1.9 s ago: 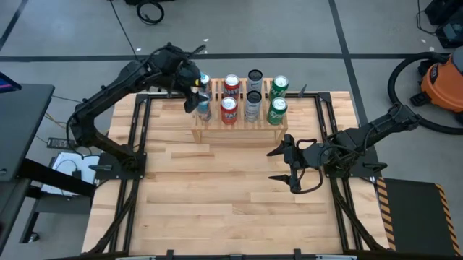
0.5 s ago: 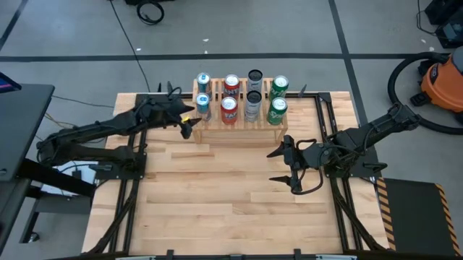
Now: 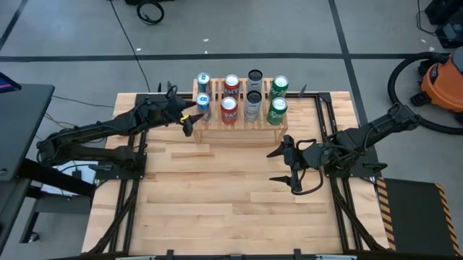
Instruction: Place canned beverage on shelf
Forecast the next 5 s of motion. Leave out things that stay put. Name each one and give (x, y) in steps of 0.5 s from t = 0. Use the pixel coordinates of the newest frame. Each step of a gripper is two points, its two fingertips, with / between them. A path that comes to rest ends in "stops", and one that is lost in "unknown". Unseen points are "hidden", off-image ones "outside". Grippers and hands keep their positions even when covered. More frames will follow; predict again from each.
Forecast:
robot's left gripper: (198, 104)/(204, 115) (200, 103)/(207, 114) (196, 103)/(203, 113) (193, 105)/(200, 115) (189, 100)/(197, 109) (187, 96)/(195, 104) (188, 95)/(195, 103) (191, 95)/(199, 103) (185, 91)/(192, 100) (162, 98)/(169, 106) (145, 101)/(152, 110)
robot's right gripper: (269, 180)/(267, 158) (269, 180)/(267, 158) (269, 180)/(267, 158) (269, 180)/(267, 158) (269, 180)/(267, 158) (269, 180)/(267, 158) (269, 180)/(267, 158) (269, 180)/(267, 158) (269, 179)/(267, 157) (283, 167)/(280, 143) (304, 155)/(300, 132)

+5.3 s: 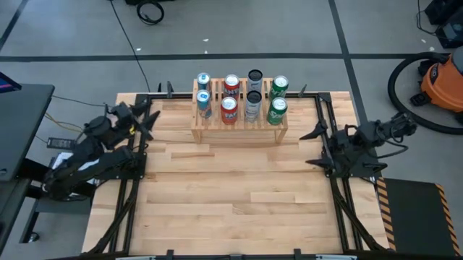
robot's left gripper: (152, 102)/(160, 110) (165, 109)/(172, 117) (173, 118)/(178, 128) (178, 127)/(183, 138) stops
robot's right gripper: (305, 161)/(299, 139) (298, 171)/(292, 150) (294, 174)/(288, 153) (293, 176)/(287, 156) (292, 178)/(286, 158) (291, 181)/(285, 162) (295, 189)/(286, 170) (295, 188)/(286, 170) (297, 187)/(288, 168) (302, 183)/(291, 165) (293, 167)/(288, 149)

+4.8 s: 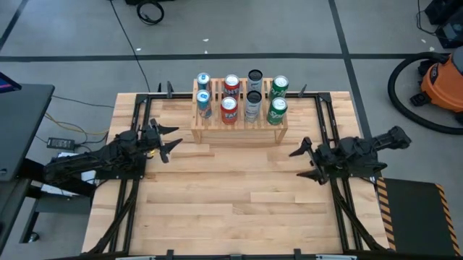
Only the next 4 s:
robot's left gripper: (180, 129)/(183, 139) (180, 129)/(183, 139) (179, 129)/(182, 140) (181, 140)/(181, 152) stops
robot's right gripper: (297, 176)/(289, 157) (290, 158)/(287, 141) (289, 156)/(287, 139) stops

